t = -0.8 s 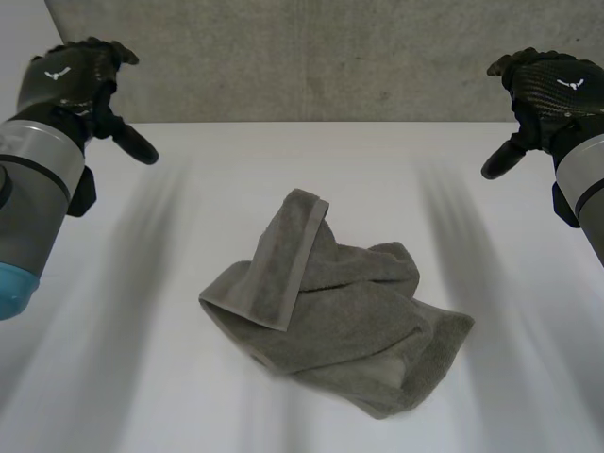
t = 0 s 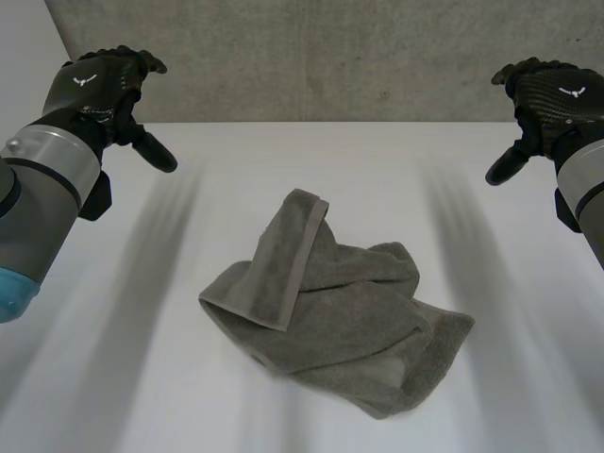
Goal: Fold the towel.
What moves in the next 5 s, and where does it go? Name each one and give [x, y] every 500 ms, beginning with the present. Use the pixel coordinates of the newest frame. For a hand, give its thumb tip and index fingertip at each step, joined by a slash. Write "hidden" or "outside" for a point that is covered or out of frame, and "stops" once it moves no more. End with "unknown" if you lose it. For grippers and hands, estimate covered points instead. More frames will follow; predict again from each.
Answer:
gray towel: [336, 312] [336, 312] [329, 285] [342, 260] [354, 256] [361, 252] [371, 240] [380, 227] [406, 239] [416, 243] [415, 242]
left hand: [172, 167]/[165, 71] [230, 269]/[273, 189] [210, 270]/[236, 222] [203, 276]/[216, 238] [228, 291]/[248, 237] [226, 274]/[248, 221] [194, 234]/[207, 198] [162, 193]/[167, 175] [242, 260]/[270, 202] [299, 300]/[343, 234] [286, 281]/[314, 230]
right hand: [491, 180]/[493, 82] [443, 360]/[395, 265] [418, 292]/[386, 242] [435, 241]/[404, 203] [464, 251]/[430, 183] [478, 244]/[446, 172] [489, 204]/[460, 153] [500, 164]/[474, 135] [487, 255]/[449, 188] [478, 306]/[437, 226] [473, 320]/[432, 242]

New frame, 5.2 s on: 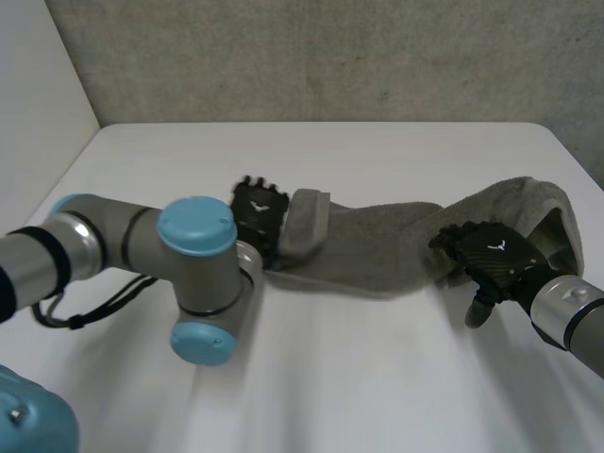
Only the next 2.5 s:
gray towel: [413, 241] [401, 242] [401, 242] [401, 242] [401, 238] [400, 235]
left hand: [267, 261]/[281, 217] [232, 270]/[245, 224] [240, 274]/[257, 237] [247, 277]/[268, 250] [226, 249]/[240, 225] [210, 226]/[218, 206]
right hand: [471, 324]/[430, 245] [470, 327]/[428, 248] [469, 326]/[427, 248] [468, 326]/[427, 247] [481, 294]/[449, 241] [492, 269]/[466, 237]

